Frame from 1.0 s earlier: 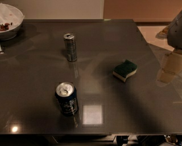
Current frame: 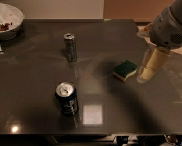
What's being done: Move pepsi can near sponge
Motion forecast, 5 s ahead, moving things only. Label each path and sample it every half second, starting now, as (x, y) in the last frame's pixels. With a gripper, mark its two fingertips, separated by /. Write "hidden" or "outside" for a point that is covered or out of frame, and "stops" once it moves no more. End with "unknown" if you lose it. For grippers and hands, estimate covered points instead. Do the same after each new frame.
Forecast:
dark blue pepsi can: (67, 99) (67, 99) (67, 99) (67, 99) (67, 99) (67, 99) (67, 99) (67, 98) (69, 96) (80, 86) (92, 75)
robot gripper: (141, 81)/(138, 34) (122, 88)/(116, 40) (104, 95)/(95, 46) (92, 107)/(80, 57) (83, 112)/(71, 63) (77, 117)/(63, 67) (74, 121)/(58, 71) (67, 115)/(57, 79) (64, 105)/(59, 83) (74, 92)/(71, 73) (86, 79)/(85, 61)

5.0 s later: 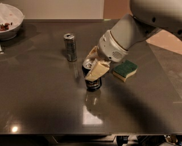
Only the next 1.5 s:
dark blue pepsi can: (92, 75) (97, 70) (103, 67) (104, 66)
robot gripper: (86, 79)/(85, 61) (92, 73)/(92, 57) (97, 69)/(98, 55) (98, 68)/(100, 53)

